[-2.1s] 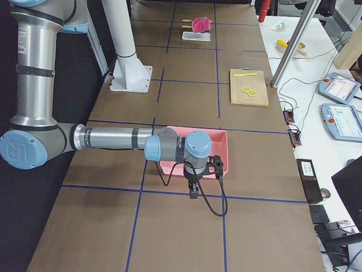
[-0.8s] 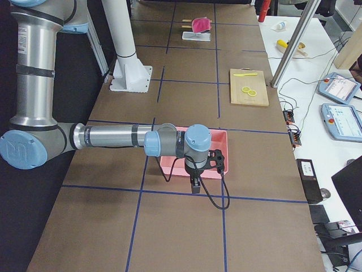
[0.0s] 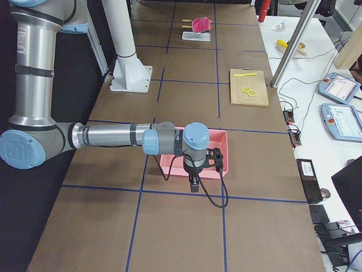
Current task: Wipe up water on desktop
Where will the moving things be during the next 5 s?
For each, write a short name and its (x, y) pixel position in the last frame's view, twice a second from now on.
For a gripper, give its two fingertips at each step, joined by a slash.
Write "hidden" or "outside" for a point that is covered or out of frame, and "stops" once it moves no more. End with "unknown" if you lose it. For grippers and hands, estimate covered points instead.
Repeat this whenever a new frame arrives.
pink and grey cloth: (201, 25) (201, 25) (201, 25) (201, 25) (202, 24) (203, 24) (209, 24) (215, 27) (215, 34) (215, 42) (215, 48)
robot's left gripper: outside/(202, 3) (200, 9)/(199, 14) (198, 16)/(197, 20) (200, 20)/(200, 23) (200, 21)/(200, 22) (201, 20)/(201, 20) (207, 19)/(207, 19) (212, 23)/(212, 23) (209, 34)/(210, 35) (209, 40)/(209, 40) (211, 41)/(211, 41)
robot's right gripper: (191, 169)/(193, 188) (191, 169)/(193, 188) (191, 169)/(193, 188) (190, 169)/(192, 188) (190, 169)/(192, 188) (190, 167)/(193, 186) (195, 157)/(199, 176) (201, 140)/(210, 156) (210, 109)/(223, 120) (209, 76)/(222, 84) (202, 59)/(214, 64)

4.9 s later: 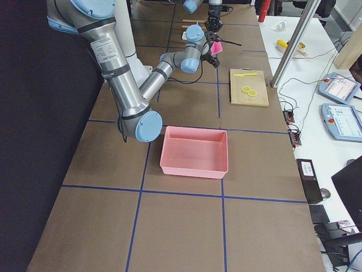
pink and grey cloth: (215, 48) (212, 49) (209, 51) (207, 54) (206, 63) (206, 72) (205, 81) (203, 86) (199, 90) (193, 91) (192, 89)
robot's left gripper: (211, 41)/(211, 41) (208, 44)/(209, 44) (205, 46)/(206, 46) (204, 47)/(205, 47) (202, 46)/(208, 47) (205, 36)/(210, 39) (210, 22)/(210, 27) (208, 3)/(205, 9) outside outside outside
robot's right gripper: (203, 60)/(215, 66) (199, 55)/(211, 60) (198, 54)/(209, 58) (203, 56)/(205, 57) (204, 59)/(204, 59) (205, 71)/(205, 71) (203, 78)/(203, 78) (200, 83)/(200, 84) (197, 86)/(197, 86) (189, 88)/(189, 88) (189, 77)/(189, 77)

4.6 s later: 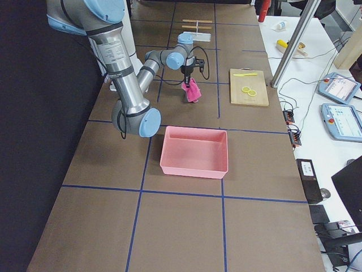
pink and grey cloth: (192, 91) (192, 88) (192, 88) (191, 97) (189, 105) (192, 99) (197, 90) (201, 88) (201, 108) (201, 127) (199, 143)
robot's right gripper: (188, 87)/(188, 87) (190, 77)/(190, 77) (190, 91)/(190, 92) (185, 113)/(185, 113) (186, 108)/(186, 108) (188, 84)/(188, 85) (193, 78)/(193, 79) (200, 80)/(200, 80) (206, 93)/(206, 93) (201, 120)/(201, 120) (197, 132)/(197, 132)

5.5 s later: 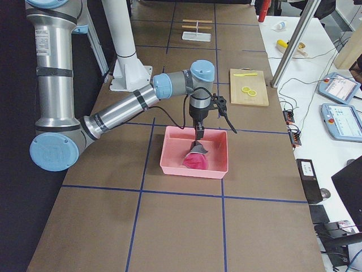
robot's right gripper: (195, 128)/(198, 139) (197, 131)/(199, 147) (190, 153)/(191, 171) (179, 170)/(178, 189) (179, 169)/(179, 188) (181, 163)/(181, 181) stops

